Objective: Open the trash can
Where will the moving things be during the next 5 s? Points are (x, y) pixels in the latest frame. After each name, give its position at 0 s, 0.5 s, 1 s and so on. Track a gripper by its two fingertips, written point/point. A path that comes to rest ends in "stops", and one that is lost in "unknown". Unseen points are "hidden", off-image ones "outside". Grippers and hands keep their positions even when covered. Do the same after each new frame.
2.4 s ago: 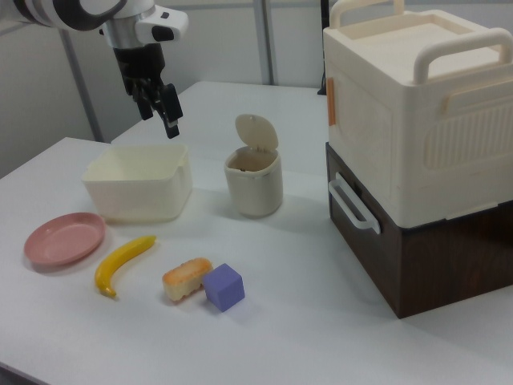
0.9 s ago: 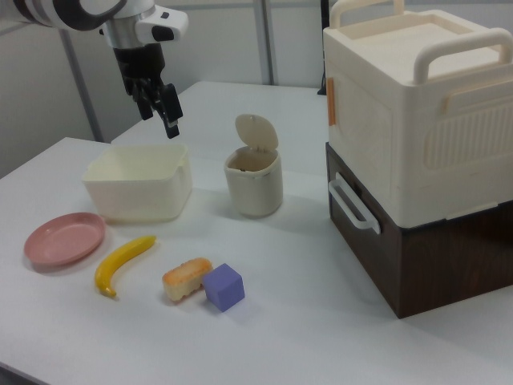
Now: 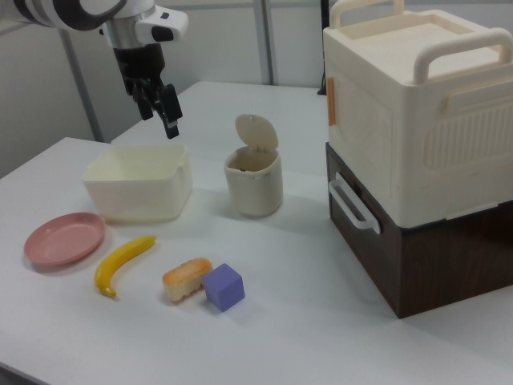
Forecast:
gripper: (174, 136)/(150, 119) (174, 136)/(150, 120) (180, 136)/(153, 123) (208, 131)/(185, 118) (218, 138)/(201, 131) (223, 133)/(223, 133) (239, 111)/(239, 111) (248, 114)/(248, 114) (250, 140)/(250, 140) (247, 149)/(247, 149) (250, 121)/(250, 121)

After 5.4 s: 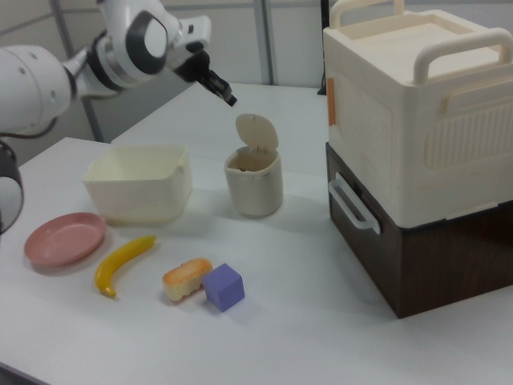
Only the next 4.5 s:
gripper: (235, 103)/(235, 102) (170, 103)/(170, 103) (157, 113)/(151, 112) (173, 121)/(140, 115) (188, 132)/(149, 130) (189, 131)/(156, 124) (183, 132)/(154, 120) (181, 134)/(156, 119) (184, 132)/(153, 121) (185, 132)/(153, 122)

